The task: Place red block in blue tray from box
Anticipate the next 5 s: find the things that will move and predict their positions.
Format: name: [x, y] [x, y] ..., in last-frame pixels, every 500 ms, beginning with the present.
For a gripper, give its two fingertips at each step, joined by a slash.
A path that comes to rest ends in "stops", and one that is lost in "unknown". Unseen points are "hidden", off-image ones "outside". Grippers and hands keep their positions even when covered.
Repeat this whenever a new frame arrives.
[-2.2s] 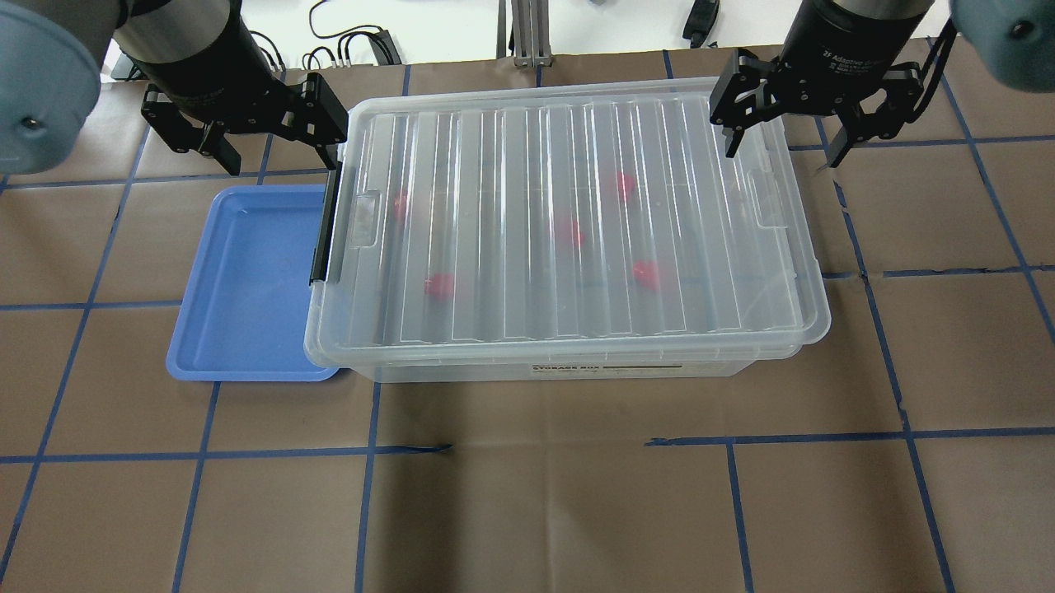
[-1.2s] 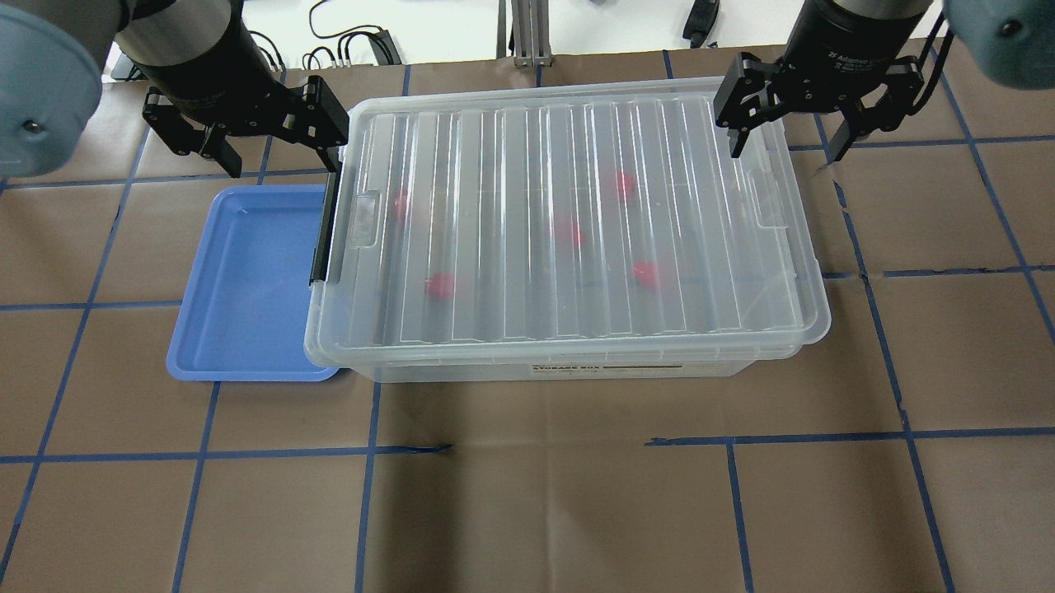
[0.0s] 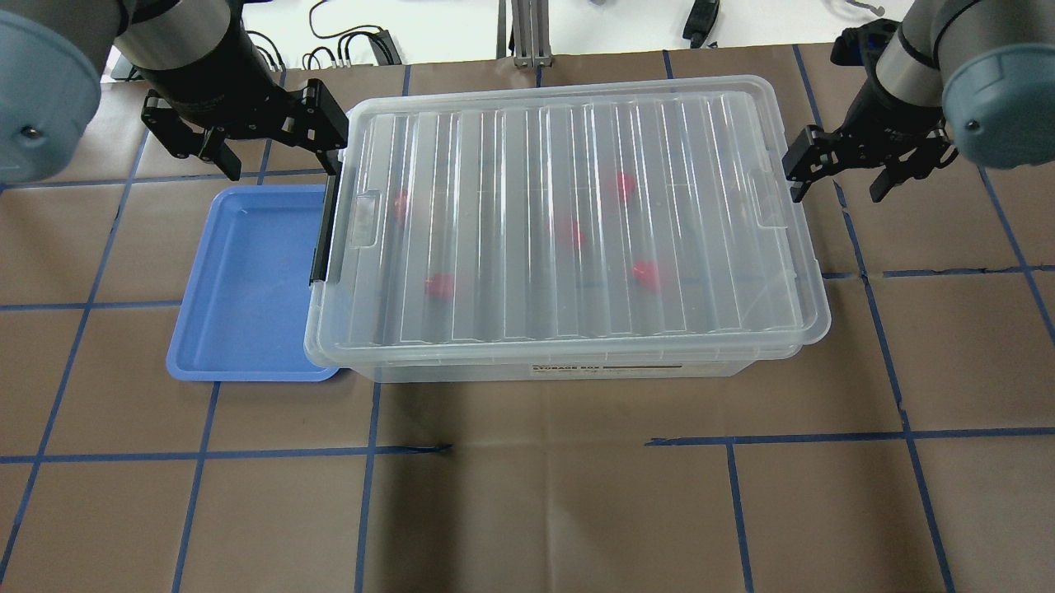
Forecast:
clear plastic box lid: [565, 219] [565, 219] [587, 219] [625, 219] [671, 218] [714, 217] [746, 217] [762, 216] stops
red block: [440, 287] [440, 287] [440, 287] [440, 287] [440, 287] [440, 287] [440, 287] [440, 287] [440, 287] [440, 287] [424, 272]
robot's left gripper: [242, 173]/[331, 167] [243, 172]/[331, 167] [243, 172]/[332, 166] [247, 172]/[334, 172] [260, 171]/[333, 201] [286, 174]/[320, 235] [316, 167]/[312, 237] [367, 193]/[359, 254] [417, 216]/[411, 270] [439, 238]/[433, 288] [443, 257]/[438, 299]
robot's right gripper: [798, 194]/[871, 194] [786, 219]/[857, 219] [797, 213]/[868, 208] [835, 210]/[907, 203] [881, 213]/[954, 206] [934, 219]/[1009, 214] [967, 225]/[1045, 219] [990, 220]/outside [971, 174]/outside [867, 137]/[958, 142] [752, 149]/[844, 155]

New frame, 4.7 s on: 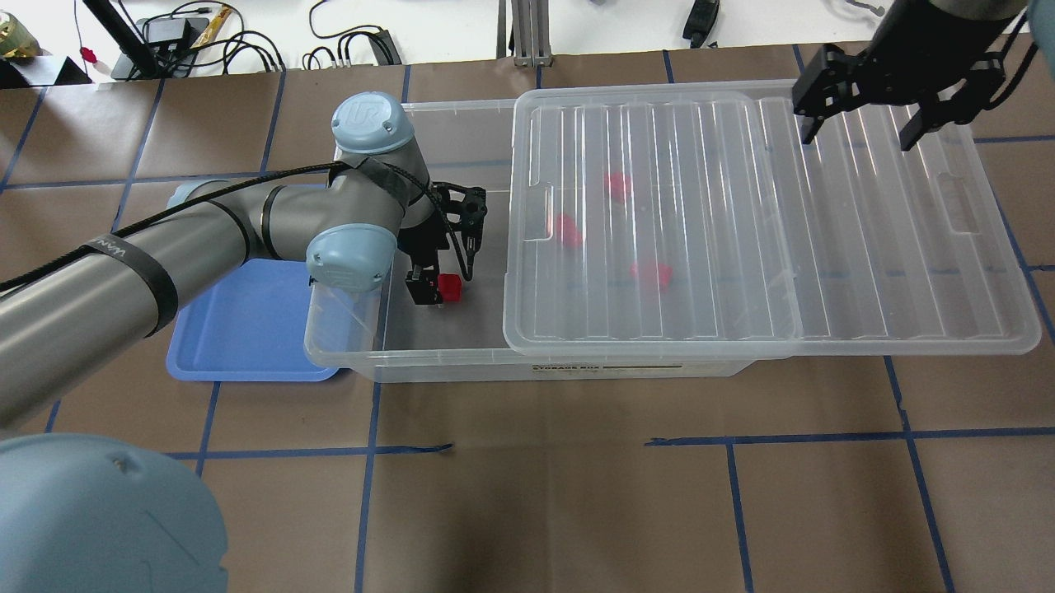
clear plastic box lid: [762, 216] [762, 216] [762, 216] [762, 216] [762, 216] [762, 216] [762, 216] [762, 216] [751, 215] [726, 214] [694, 214]
red block: [440, 287] [411, 262] [383, 237] [354, 212] [263, 213] [248, 250] [264, 283] [275, 290] stops
robot's left gripper: [442, 249]/[436, 297] [443, 264]/[439, 294] [431, 247]/[429, 267] [354, 203]/[351, 225] [244, 196]/[238, 217] [246, 239]/[241, 259] [265, 276]/[260, 295] [273, 274]/[269, 295] [265, 229]/[257, 280] [262, 180]/[256, 236] [299, 169]/[316, 224]
robot's right gripper: [809, 138]/[899, 144] [738, 154]/[829, 158] [728, 157]/[818, 162] [725, 161]/[815, 166] [809, 145]/[900, 152] [1000, 165]/outside outside [1045, 231]/outside [1006, 234]/outside [975, 228]/[1053, 237] [942, 230]/[1018, 239]

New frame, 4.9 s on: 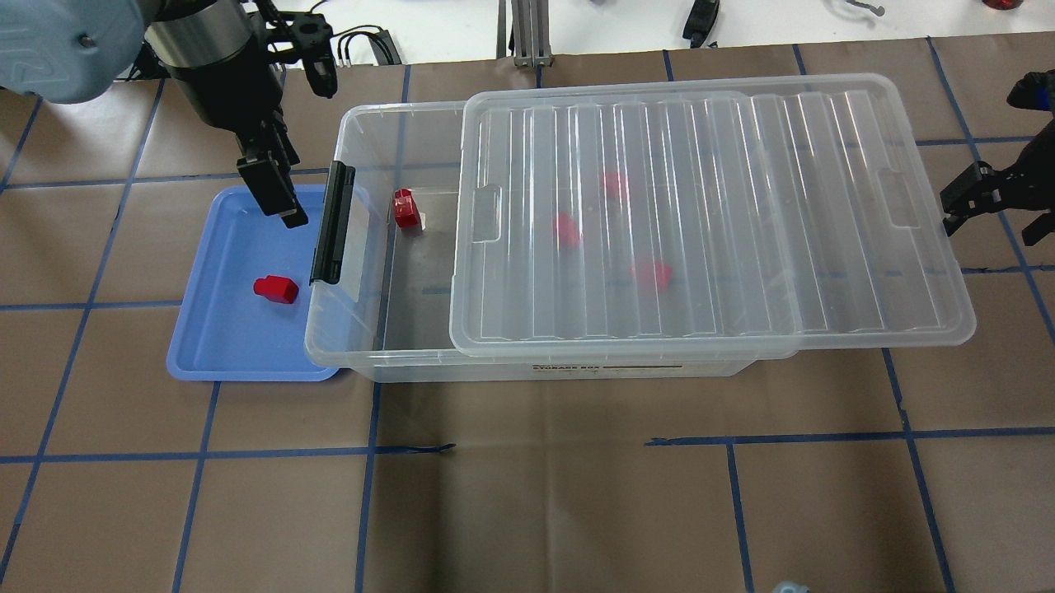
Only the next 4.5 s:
clear plastic box lid: [702, 214] [668, 214] [632, 216] [612, 219] [603, 221] [585, 221] [575, 221] stops
robot's left gripper: [290, 167]/[299, 223] [289, 172]/[335, 222] [229, 164]/[308, 190] [215, 178]/[307, 173] [215, 173]/[308, 164] stops
robot's right gripper: [948, 229]/[1025, 238] [914, 228]/[989, 237] [875, 221]/[951, 232] [855, 228]/[930, 240] [850, 246]/[925, 260] [829, 244]/[904, 256] [824, 233]/[899, 246] [822, 174]/[905, 183] [748, 152]/[841, 161] [731, 181]/[826, 187]

